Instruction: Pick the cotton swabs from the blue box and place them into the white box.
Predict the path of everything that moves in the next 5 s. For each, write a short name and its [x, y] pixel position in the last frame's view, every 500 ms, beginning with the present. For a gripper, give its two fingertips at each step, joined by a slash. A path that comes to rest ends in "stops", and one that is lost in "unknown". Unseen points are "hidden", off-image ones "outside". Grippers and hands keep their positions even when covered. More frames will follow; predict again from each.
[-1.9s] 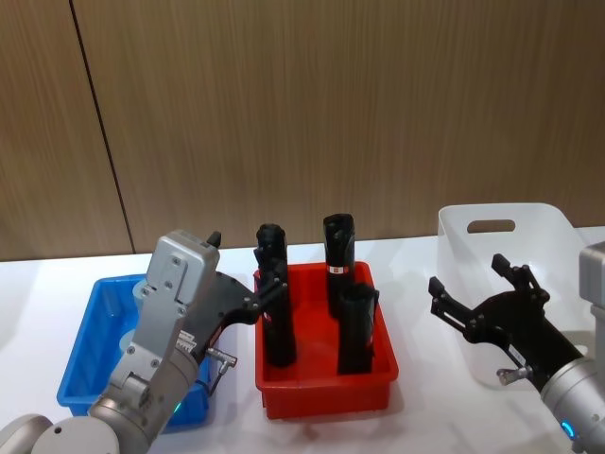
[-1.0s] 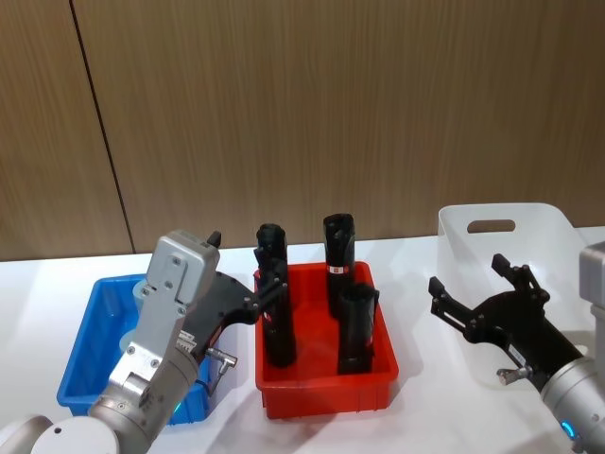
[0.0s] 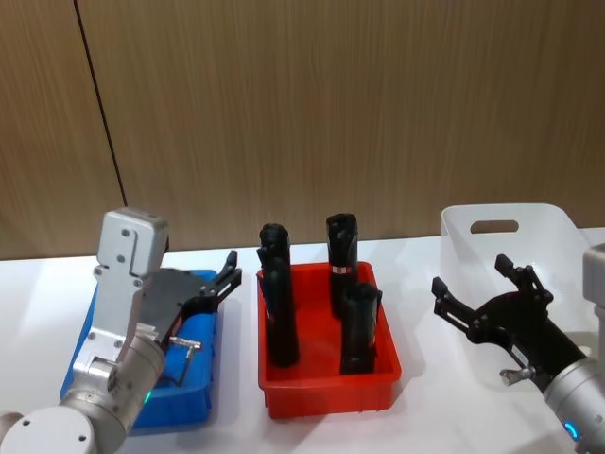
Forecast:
cotton swab jar with blue lid: hidden hidden [145, 358] [145, 358] [145, 358] [145, 358] [145, 358] [145, 358] [145, 358] [138, 346] [140, 323]
robot's left gripper: [164, 245]/[229, 261] [136, 281]/[201, 287] [116, 318]/[180, 317] [102, 336]/[165, 332] [97, 347]/[158, 342] [99, 349]/[158, 345] [108, 341]/[165, 339] [113, 343]/[168, 343] [112, 350]/[162, 350] [116, 345]/[154, 345] [111, 312]/[151, 314]

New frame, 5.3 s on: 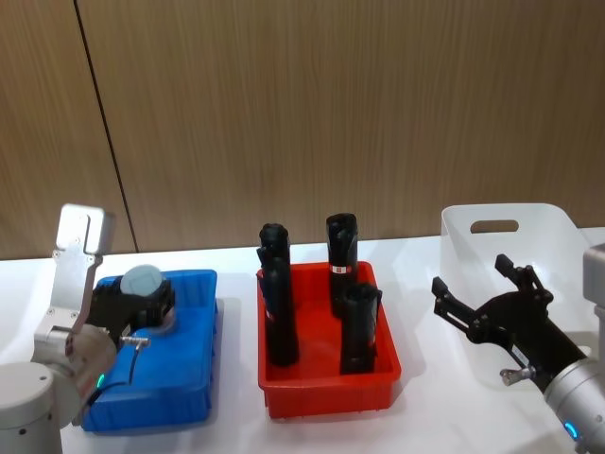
cotton swab jar with blue lid: [148, 299] [184, 271] [236, 264] [291, 277] [323, 292] [336, 300] stops
robot's left gripper: [122, 289]/[162, 293] [162, 258]/[201, 267] [214, 248]/[251, 262] [265, 254]/[298, 272] [307, 269]/[335, 293] [315, 275]/[342, 301] stops
robot's right gripper: [435, 279]/[495, 257] [435, 279]/[495, 257] [435, 279]/[495, 257] [435, 279]/[495, 257] [435, 279]/[495, 257] [433, 280]/[494, 257] [420, 284]/[476, 256] [399, 298]/[446, 259] [368, 326]/[404, 276] [342, 337]/[375, 284] [325, 342]/[357, 286]

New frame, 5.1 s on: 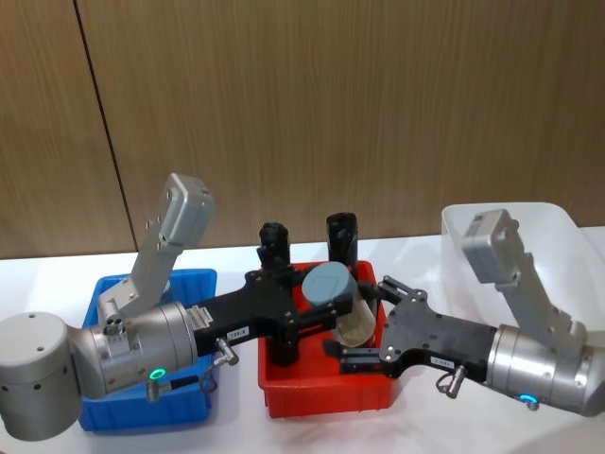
cotton swab jar with blue lid: [338, 304] [337, 305] [331, 306] [335, 309] [339, 312] [382, 289] [434, 259] [486, 233] [526, 237] [510, 288] [499, 313]
robot's right gripper: [322, 342]/[354, 286] [308, 343]/[340, 285] [307, 334]/[332, 289] [309, 327]/[329, 290] [317, 322]/[339, 286] [351, 299]/[374, 266] [405, 260]/[433, 234] [465, 229]/[497, 210] [511, 228]/[544, 217] [509, 241]/[561, 228] [509, 243]/[561, 230]

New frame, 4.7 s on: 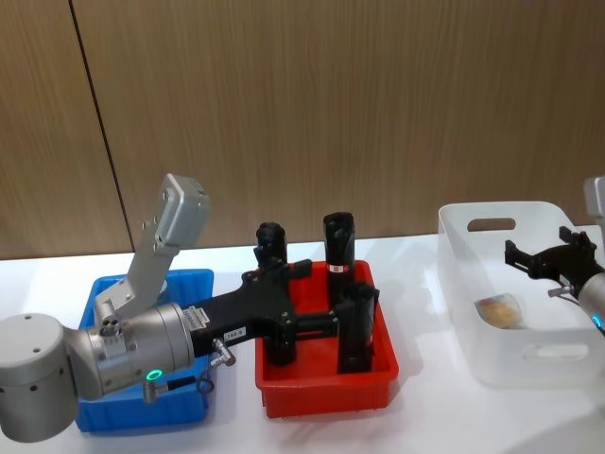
robot's left gripper: [311, 271]/[350, 312] [307, 270]/[348, 311] [288, 264]/[334, 302] [265, 256]/[317, 291] [241, 248]/[298, 280] [220, 242]/[281, 271] stops
robot's right gripper: [510, 242]/[561, 229] [506, 244]/[558, 230] [488, 252]/[541, 237] [471, 261]/[525, 244] [455, 269]/[511, 250] [440, 277]/[499, 256] [435, 280]/[496, 258] [434, 279]/[495, 257] [412, 293]/[469, 267] [376, 309]/[427, 279] [342, 319]/[389, 286]

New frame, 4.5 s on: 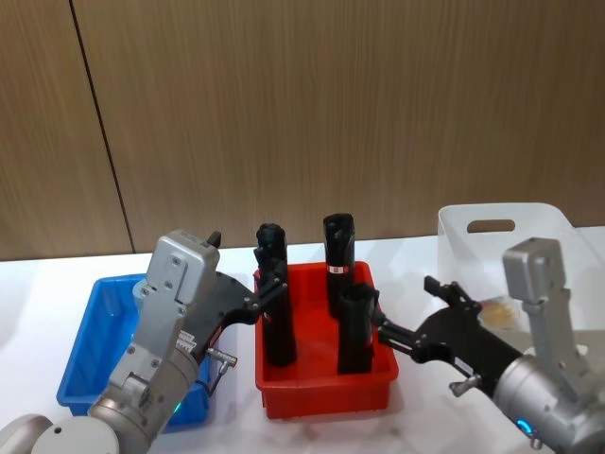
black roll of trash bags: [356, 333] [356, 333] [356, 333] [356, 333] [356, 333] [354, 332] [361, 301] [367, 270] [420, 217] [483, 192] [511, 206]
robot's right gripper: [376, 309]/[427, 279] [342, 319]/[389, 286] [330, 317]/[375, 284] [334, 304]/[379, 273] [332, 311]/[375, 279] [332, 312]/[359, 290] [335, 294]/[357, 278] [357, 233]/[379, 220] [412, 182]/[436, 170] [471, 158]/[496, 146] [502, 172]/[527, 162]

